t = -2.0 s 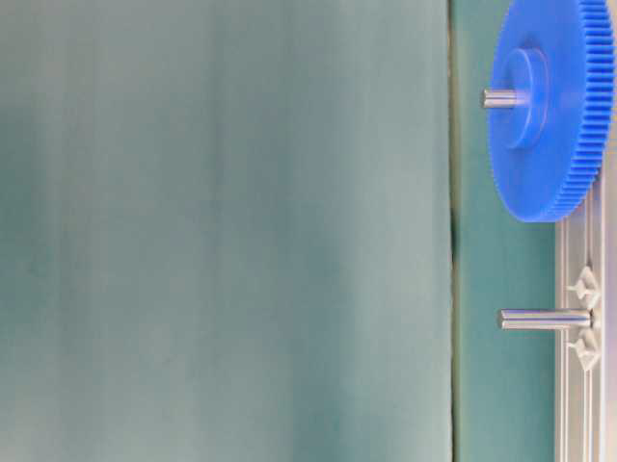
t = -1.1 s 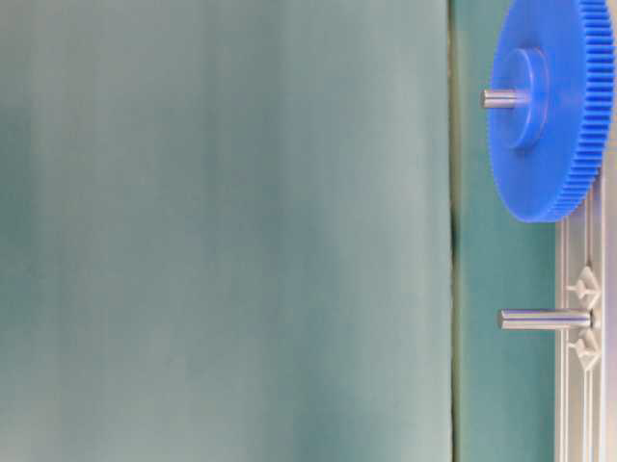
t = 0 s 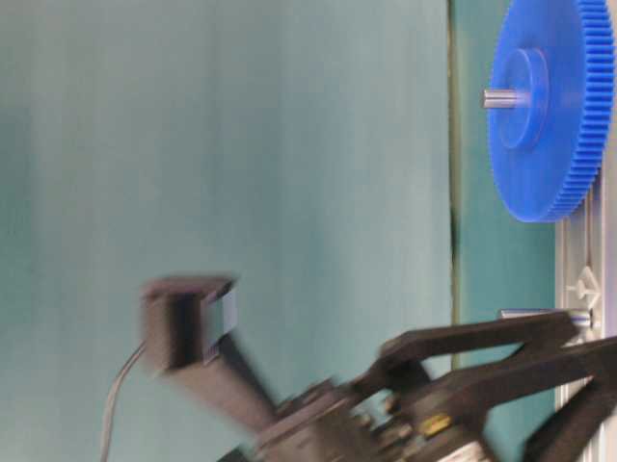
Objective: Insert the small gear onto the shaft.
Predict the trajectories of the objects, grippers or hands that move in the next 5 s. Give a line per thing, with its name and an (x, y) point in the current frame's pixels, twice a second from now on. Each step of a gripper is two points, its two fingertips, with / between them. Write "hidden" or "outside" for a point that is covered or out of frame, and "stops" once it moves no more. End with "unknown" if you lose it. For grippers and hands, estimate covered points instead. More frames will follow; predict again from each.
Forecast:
small blue gear: hidden hidden hidden hidden hidden hidden hidden (533, 331) (458, 316) (489, 303) (504, 302)
black gripper: (575, 325)/(615, 352) (615, 335)/(615, 366) (615, 336)/(615, 365) (615, 337)/(615, 364) (615, 339)/(615, 367) (615, 341)/(615, 369) (587, 332)/(600, 360) (469, 321)/(519, 344) (417, 311)/(453, 327) (446, 295)/(483, 308) (460, 295)/(500, 307)

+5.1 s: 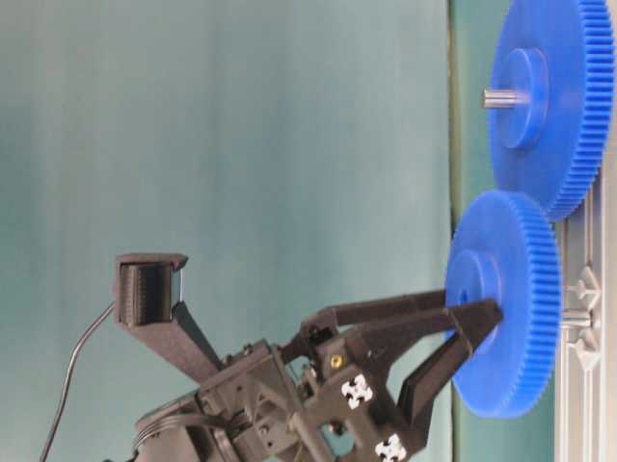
small blue gear: (503, 304) (499, 328) (510, 321) (533, 321) (568, 320) stops
black gripper: (459, 298)/(499, 311) (458, 320)/(498, 340) (467, 314)/(506, 334) (463, 324)/(503, 345) (429, 357)/(466, 379) (365, 398)/(391, 425) (326, 424)/(345, 452) outside outside outside outside

